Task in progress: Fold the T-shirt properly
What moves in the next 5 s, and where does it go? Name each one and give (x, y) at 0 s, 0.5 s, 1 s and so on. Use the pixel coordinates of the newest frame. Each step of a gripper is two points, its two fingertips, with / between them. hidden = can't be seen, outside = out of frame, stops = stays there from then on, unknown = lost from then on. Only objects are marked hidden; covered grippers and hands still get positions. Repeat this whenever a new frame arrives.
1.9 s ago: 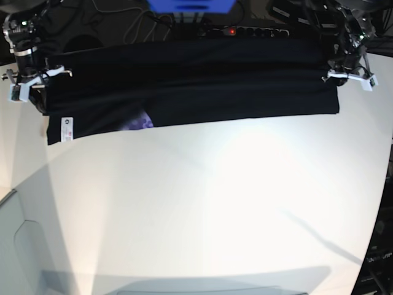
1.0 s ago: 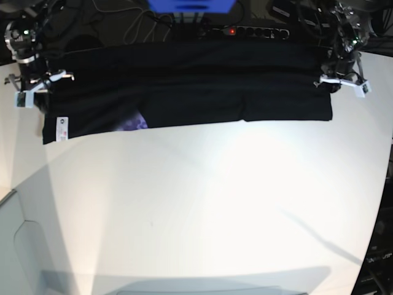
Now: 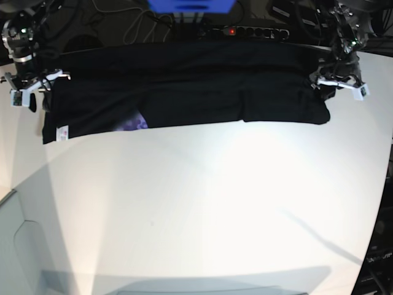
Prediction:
black printed T-shirt: (184, 87) (184, 85) (184, 85) (186, 85) (186, 89) (182, 90) (161, 91) (151, 92) (150, 92) (149, 92) (146, 93)
robot's left gripper: (338, 82)/(321, 93) (340, 74)/(319, 86) (345, 70)/(326, 85) (334, 80)/(333, 81) (340, 97)/(339, 98) (303, 111)/(301, 112) (212, 111)/(211, 111) (190, 115)/(188, 115) (190, 120)/(184, 118) (169, 120)/(167, 120) (148, 115)/(147, 114)
robot's right gripper: (51, 112)/(38, 112) (56, 106)/(43, 106) (63, 104)/(50, 105) (64, 104)/(51, 104) (77, 101)/(65, 101) stops

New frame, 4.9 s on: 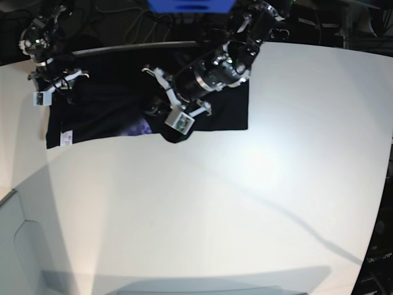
robot's left gripper: (154, 117)/(153, 116) (141, 116)/(140, 115) (139, 118)/(137, 117) (151, 136)/(133, 124) (219, 118)/(219, 118) (145, 103)/(145, 103) (177, 128)/(177, 128) (295, 126)/(295, 126) stops
robot's right gripper: (77, 104)/(65, 104) (77, 104)/(66, 103) (77, 103)/(66, 103) (77, 103)/(66, 103) (77, 104)/(66, 104) (77, 105)/(66, 104) (72, 113)/(59, 113) (51, 113)/(37, 111) (54, 107)/(37, 104) (60, 111)/(44, 108) (64, 114)/(48, 110)

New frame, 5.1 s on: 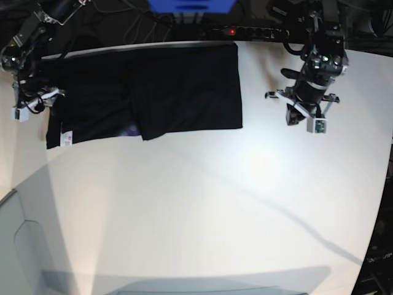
black printed T-shirt: (144, 92) (144, 92) (143, 92) (140, 93) (149, 93) (169, 93) (184, 93) (185, 94) stops
robot's left gripper: (294, 125)/(294, 125) (294, 125)/(294, 125) (293, 124)/(293, 124) (286, 117)/(286, 117) (265, 111)/(265, 111) (238, 117)/(238, 117) (238, 117)/(238, 117) (248, 118)/(248, 118) (293, 114)/(289, 116) (324, 114)/(321, 116) (324, 122)/(320, 124)
robot's right gripper: (61, 114)/(46, 110) (75, 112)/(59, 111) (77, 113)/(75, 113) (64, 122)/(61, 123) (100, 121)/(97, 122) (166, 111)/(163, 113) (214, 112)/(212, 115) (221, 106)/(211, 119) (206, 115)/(190, 132) (173, 113)/(156, 128) (223, 67)/(210, 85)

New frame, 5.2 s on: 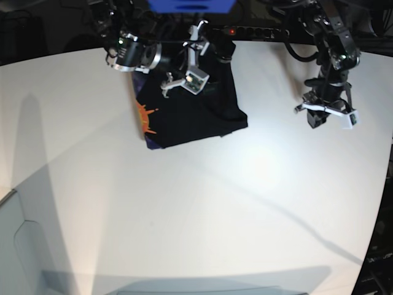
black printed T-shirt: (189, 93) (189, 93) (189, 93) (189, 93) (189, 93) (190, 93) (178, 100) (161, 115) (148, 132) (149, 129) (148, 119)
robot's left gripper: (321, 124)/(317, 126) (357, 111)/(350, 115) (342, 98)/(329, 108) (275, 101)/(256, 107) (248, 97)/(229, 102) (240, 89)/(229, 94) (226, 106)/(222, 107) (195, 134)/(192, 132) (165, 154)/(164, 150) (158, 153)/(157, 149) (155, 167)/(154, 144)
robot's right gripper: (228, 62)/(217, 81) (208, 86)/(195, 103) (224, 83)/(212, 99) (179, 119)/(163, 134) (146, 136)/(129, 148) (146, 136)/(129, 148) (113, 145)/(95, 153) (70, 145)/(51, 149) (58, 129)/(40, 129) (63, 124)/(45, 123) (64, 124)/(46, 123)

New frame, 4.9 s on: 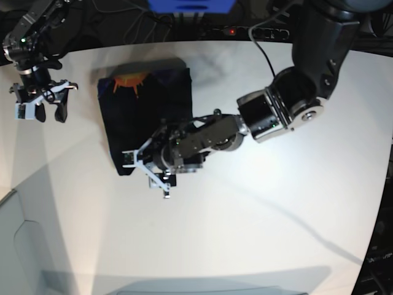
black printed T-shirt: (148, 119) (148, 114) (149, 110) stops
robot's left gripper: (157, 164)/(156, 142) (170, 221)/(159, 197) (310, 196)/(288, 186) (341, 158)/(320, 154) (340, 154)/(318, 149) (347, 138)/(326, 134) (359, 117)/(338, 114) (343, 70)/(343, 70) (296, 6)/(296, 6) outside (261, 5)/(261, 5)
robot's right gripper: (64, 124)/(46, 123) (81, 121)/(63, 123) (153, 112)/(152, 113) (178, 85)/(177, 86) (176, 87)/(175, 87) (116, 115)/(115, 116) (117, 102)/(117, 102) (93, 91)/(92, 91) (93, 23)/(92, 23) outside outside

